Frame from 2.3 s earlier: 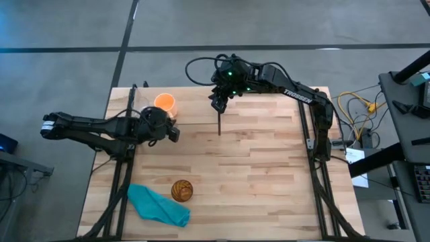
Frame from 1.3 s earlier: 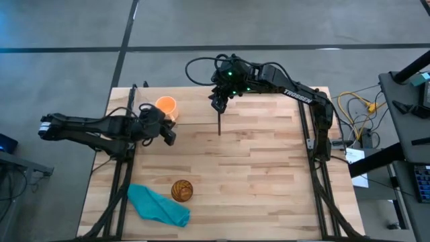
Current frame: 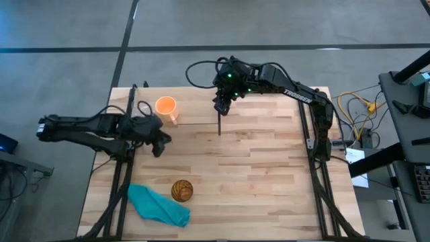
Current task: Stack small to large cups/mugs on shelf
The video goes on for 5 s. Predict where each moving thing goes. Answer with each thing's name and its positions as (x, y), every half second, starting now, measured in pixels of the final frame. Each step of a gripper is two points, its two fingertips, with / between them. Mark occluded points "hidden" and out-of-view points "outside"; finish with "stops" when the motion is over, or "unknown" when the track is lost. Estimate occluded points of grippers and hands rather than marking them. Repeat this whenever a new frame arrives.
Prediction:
robot's left gripper: (170, 136)/(171, 138) (174, 161)/(173, 164) (177, 170)/(177, 173) (182, 179)/(182, 182) (184, 182)/(184, 185) (184, 179)/(185, 182) (183, 178)/(183, 181) (182, 178)/(182, 180) (183, 178)/(183, 181) (185, 180)/(185, 181) (190, 180)/(190, 180)
robot's right gripper: (213, 100)/(215, 95) (219, 106)/(221, 101) (217, 123)/(219, 117) (216, 133)/(218, 127) (217, 138)/(218, 131) stops

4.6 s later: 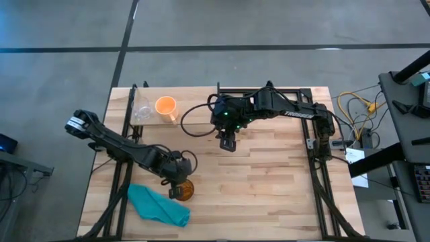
amber textured glass: (183, 190) (185, 188) (189, 149) (191, 118) (191, 99) (196, 99) (193, 104) stops
robot's left gripper: (185, 181)/(185, 181) (188, 177)/(188, 177) (190, 141)/(190, 141) (185, 101)/(185, 101) (185, 90)/(185, 90) (188, 91)/(188, 91) (187, 95)/(187, 95) (184, 95)/(184, 95) (184, 95)/(184, 95) (188, 98)/(188, 98) (188, 95)/(190, 97)
robot's right gripper: (216, 137)/(217, 131) (216, 137)/(217, 130) (215, 122)/(216, 116) (217, 120)/(218, 114) stops

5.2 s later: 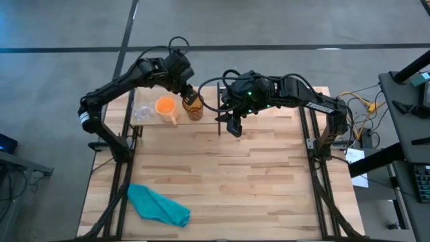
robot's left gripper: (190, 91)/(192, 93) (182, 85)/(184, 87) (165, 95)/(167, 97) (162, 97)/(164, 99) (164, 97)/(165, 99) (150, 95)/(152, 97) (135, 93)/(137, 96) (112, 100)/(113, 102) (130, 114)/(130, 117) (150, 119)/(151, 122) (160, 122)/(161, 124)
robot's right gripper: (216, 119)/(217, 112) (222, 114)/(223, 107) (240, 101)/(242, 94) (260, 95)/(262, 89) (288, 89)/(291, 82) (287, 101)/(289, 96) (284, 112)/(285, 108) (283, 114)/(284, 109) (284, 112)/(285, 107) (283, 110)/(285, 105) (275, 114)/(276, 109)

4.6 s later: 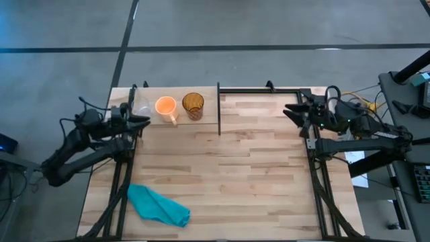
robot's left gripper: (152, 119)/(153, 121) (161, 122)/(162, 125) (164, 134)/(164, 136) (165, 145)/(165, 146) (169, 148)/(169, 149) stops
robot's right gripper: (282, 110)/(284, 106) (274, 116)/(275, 111) (276, 125)/(275, 119) (282, 126)/(281, 121) (282, 127)/(281, 122) (282, 127)/(281, 122) (282, 127)/(281, 122) (281, 135)/(279, 129) (276, 142)/(274, 136) stops

